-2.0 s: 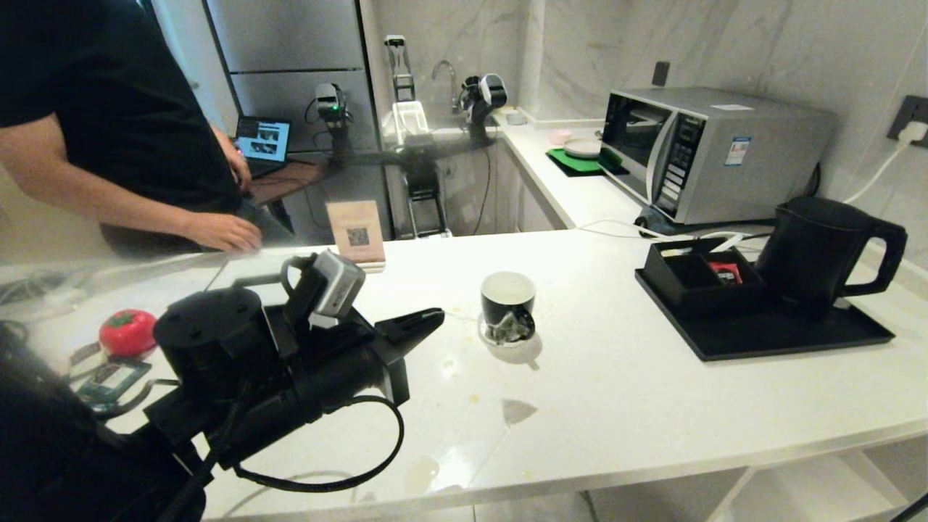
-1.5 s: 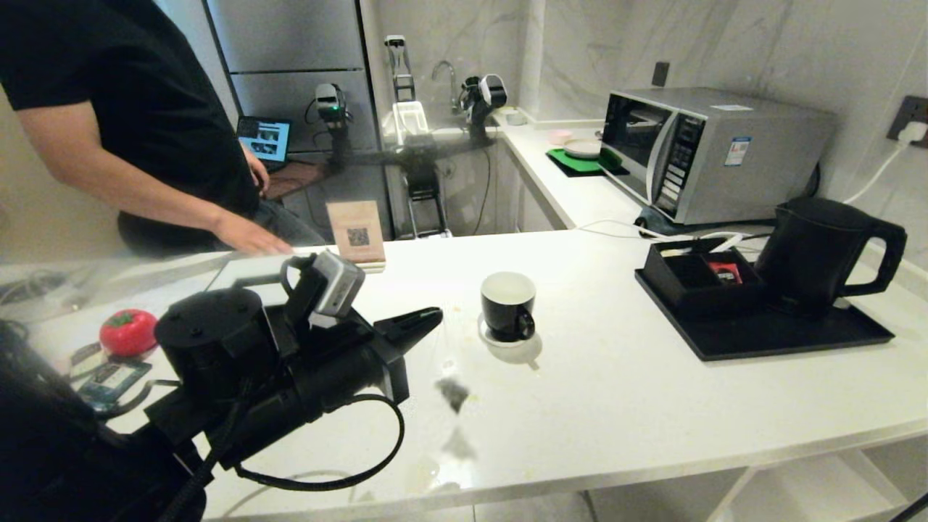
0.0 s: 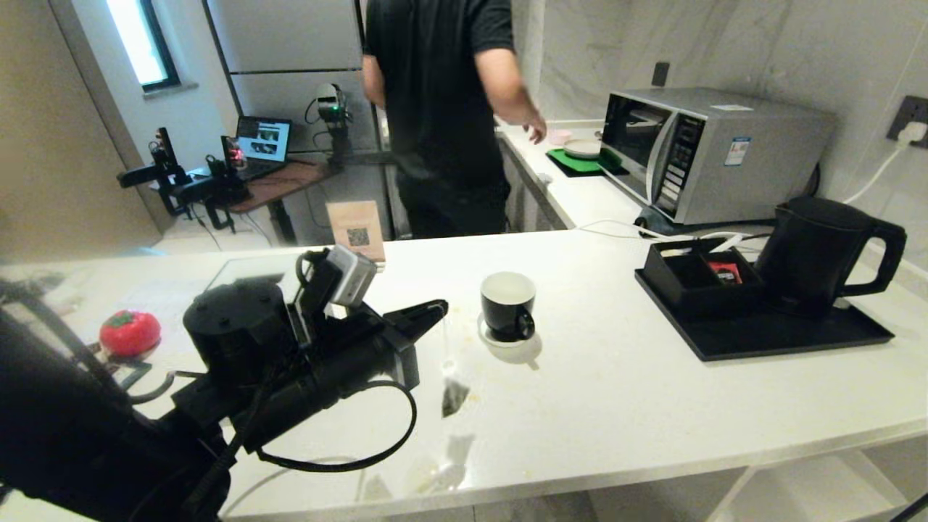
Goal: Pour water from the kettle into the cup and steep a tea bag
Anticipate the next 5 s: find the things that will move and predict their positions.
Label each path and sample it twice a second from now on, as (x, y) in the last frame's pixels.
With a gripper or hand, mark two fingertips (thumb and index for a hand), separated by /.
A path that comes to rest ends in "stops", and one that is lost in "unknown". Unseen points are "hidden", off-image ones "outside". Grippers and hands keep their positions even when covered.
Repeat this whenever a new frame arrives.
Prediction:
pyramid tea bag: (454, 396) (466, 356) (466, 333) (466, 316) (491, 279) (499, 287) (506, 300) hidden hidden hidden hidden
small pink bowl: (561, 138) (561, 138) (549, 137) (529, 136) hidden (515, 126) (515, 126) (515, 126) (515, 126) hidden hidden
hand on the right: (529, 130)/(538, 142) (540, 131)/(549, 138) (540, 131)/(547, 137) (525, 126)/(530, 135) (515, 117)/(521, 125) (507, 114)/(512, 122) (504, 113)/(508, 120) (514, 118)/(521, 123) (520, 121)/(529, 126) (506, 109)/(509, 116) (501, 95)/(500, 100)
robot's left gripper: (446, 304)/(448, 304) (452, 282)/(453, 282) (465, 242)/(467, 243) (479, 206)/(480, 207) (495, 181)/(497, 181) (506, 184)/(507, 185) (513, 211)/(514, 212) (519, 227)/(521, 227) (518, 244)/(519, 245) (518, 264)/(519, 264) (519, 244)/(521, 244)

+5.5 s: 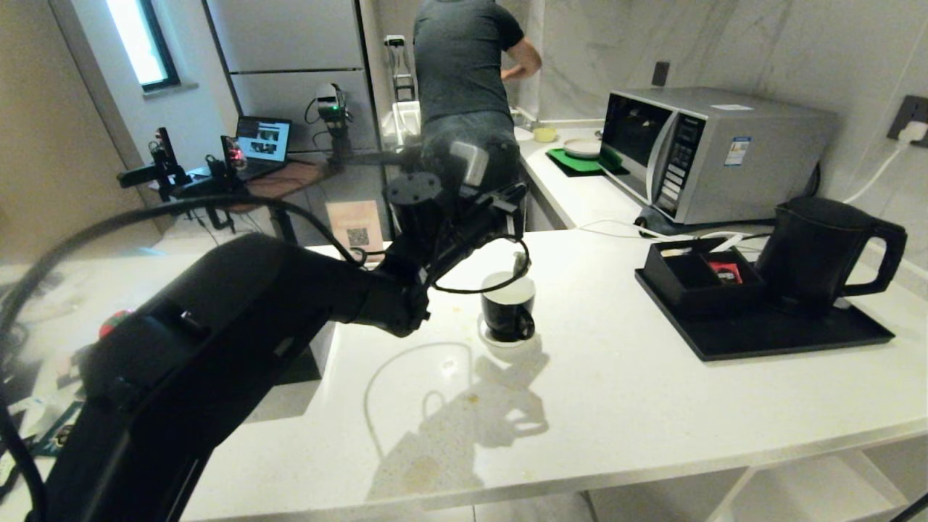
pyramid tea bag: (519, 264) (520, 254) (523, 260) (522, 267) (520, 270) (516, 270) (517, 275) (515, 291) hidden hidden hidden
hand on the right: (496, 80)/(490, 84) (525, 107)/(533, 118) (490, 132)/(483, 141) (440, 161)/(431, 174) (331, 196)/(322, 214) (195, 199)/(194, 221) (111, 188)/(116, 208) (164, 205)/(164, 223) (252, 231)/(247, 246) (261, 234)/(263, 248) (275, 237)/(282, 250)
hand on the left: outside outside outside outside (442, 162)/(448, 175) (373, 177)/(378, 190) (305, 190)/(310, 203) (276, 194)/(281, 207) outside outside outside
robot's left gripper: (529, 182)/(531, 183) (531, 168)/(532, 168) (531, 177)/(532, 177) (530, 185)/(532, 186) (528, 190)/(529, 190) (525, 191)/(526, 192) (524, 191)/(525, 191) (520, 210)/(522, 210) (512, 243)/(513, 244) (508, 258)/(509, 259) (508, 242)/(509, 243)

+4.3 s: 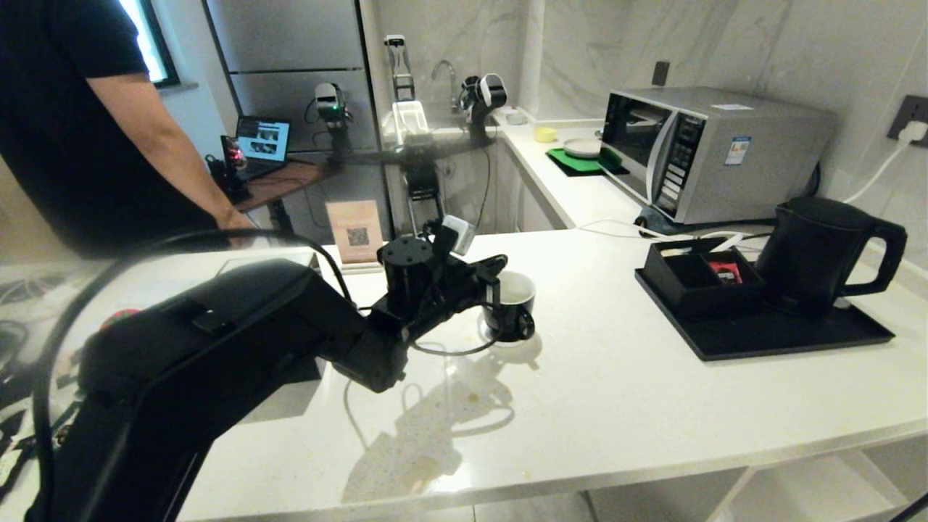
pyramid tea bag: hidden hidden hidden (506, 286) (504, 283) (503, 284) (499, 281) (485, 273) (476, 269) (463, 262) (449, 255)
hand on the right: (254, 232)/(252, 246) (270, 235)/(275, 249) (272, 239)/(278, 253) (265, 243)/(271, 259) (255, 248)/(263, 264) (243, 251)/(251, 267) (238, 251)/(245, 267) (237, 251)/(244, 267) (233, 244)/(241, 259) (236, 215)/(242, 222) (240, 184)/(244, 182)
robot's left gripper: (508, 257)/(509, 257) (508, 254)/(509, 254) (509, 222)/(511, 223) (509, 202)/(510, 203) (509, 198)/(510, 199) (509, 200)/(511, 200) (504, 196)/(505, 196) (484, 189)/(486, 189) (473, 187)/(474, 187) (460, 182)/(462, 182) (446, 166)/(448, 166)

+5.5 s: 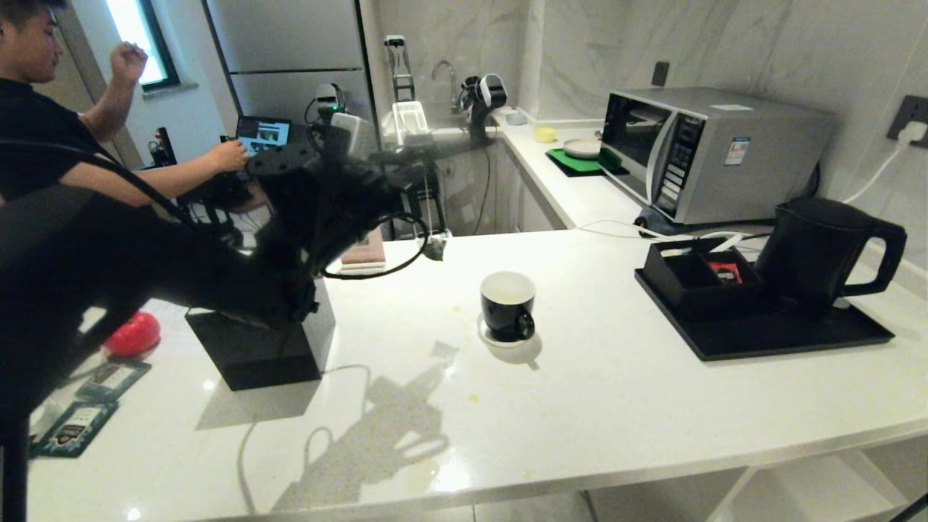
pyramid tea bag: (435, 248) (401, 249) (349, 246) (325, 241) (294, 238) (263, 245) (281, 270) (271, 277) (247, 271) stops
hand on the right: (244, 155)/(245, 145) (235, 169)/(242, 159) (240, 156)/(245, 144) (233, 109)/(236, 95) (249, 87)/(254, 71) (275, 99)/(286, 86) (292, 103)/(299, 89) (297, 109)/(304, 94) (296, 114)/(304, 101) (298, 125)/(310, 117) (305, 133)/(319, 125)
hand on the left: (141, 59)/(144, 51) (177, 160)/(186, 162) outside outside outside outside outside outside outside outside outside
robot's left gripper: (424, 162)/(426, 162) (389, 160)/(390, 160) (340, 156)/(341, 156) (298, 144)/(300, 144) (266, 143)/(268, 143) (248, 155)/(250, 155) (240, 188)/(241, 188) (224, 186)/(225, 186) (213, 178)/(215, 178) (217, 184)/(218, 185) (223, 202)/(224, 202)

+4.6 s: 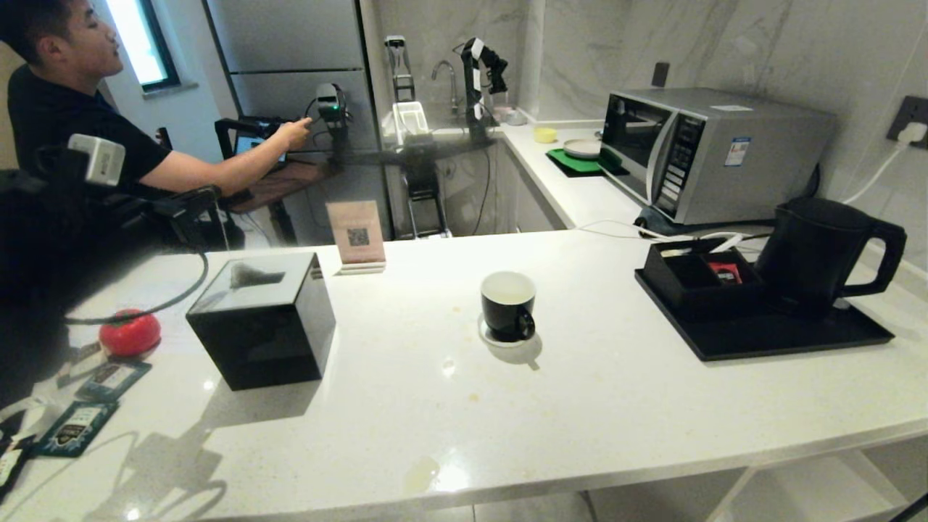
hand on the right: (299, 128)/(312, 120) (307, 135)/(320, 126) (311, 140)/(324, 131) (310, 137)/(323, 128) (308, 132)/(320, 122) (290, 122)/(300, 108) (273, 119)/(283, 106) (275, 127)/(285, 116) (273, 128)/(281, 116) (278, 130)/(285, 117) (289, 135)/(297, 122)
hand on the left: outside outside outside outside outside outside outside outside (213, 177)/(225, 181) (217, 146)/(226, 157) (223, 125)/(230, 140)
robot's left gripper: (218, 188)/(220, 189) (223, 202)/(224, 202) (228, 195)/(229, 195) (246, 207)/(247, 207) (245, 211)/(247, 212) (243, 222)/(245, 223) (247, 229)/(248, 230) (251, 237)/(253, 237) stops

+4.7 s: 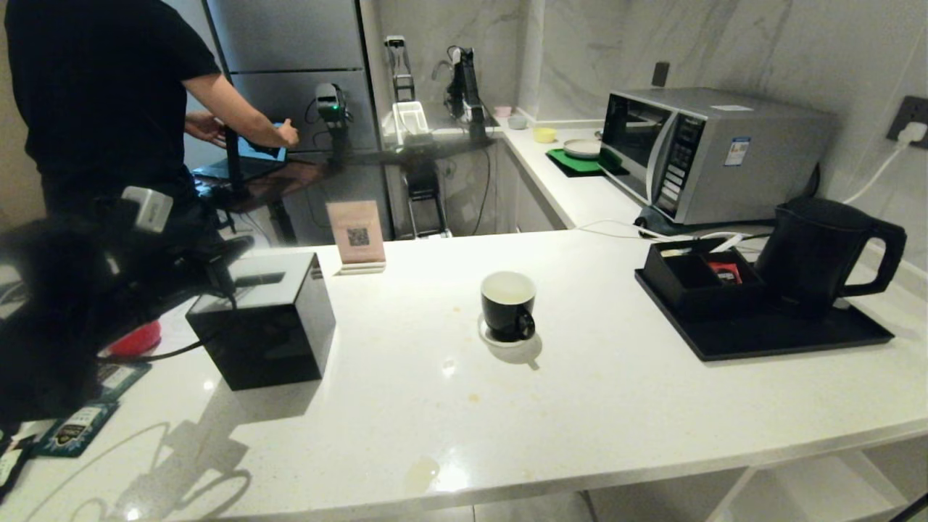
hand on the right: (283, 133)/(290, 120) (294, 137)/(302, 124) (304, 139)/(313, 127) (298, 133)/(307, 121) (271, 114)/(277, 100) (278, 121)/(295, 115) (284, 136)/(302, 135) (288, 148)/(307, 150) (292, 156)/(310, 159) (295, 160)/(315, 166) (298, 162)/(318, 169)
hand on the left: (219, 123)/(225, 139) (227, 126)/(235, 142) (234, 129)/(244, 144) (236, 129)/(246, 144) outside outside outside (214, 116)/(225, 123) (221, 117)/(233, 125) (227, 117)/(240, 126) (231, 118)/(244, 127)
robot's left gripper: (253, 239)/(254, 239) (244, 238)/(263, 240) (231, 229)/(272, 235) (220, 211)/(271, 220) (208, 196)/(265, 207) (203, 187)/(262, 200) (192, 179)/(255, 194) (182, 179)/(220, 188) (152, 204)/(154, 204) (130, 233)/(132, 234) (130, 316)/(132, 316)

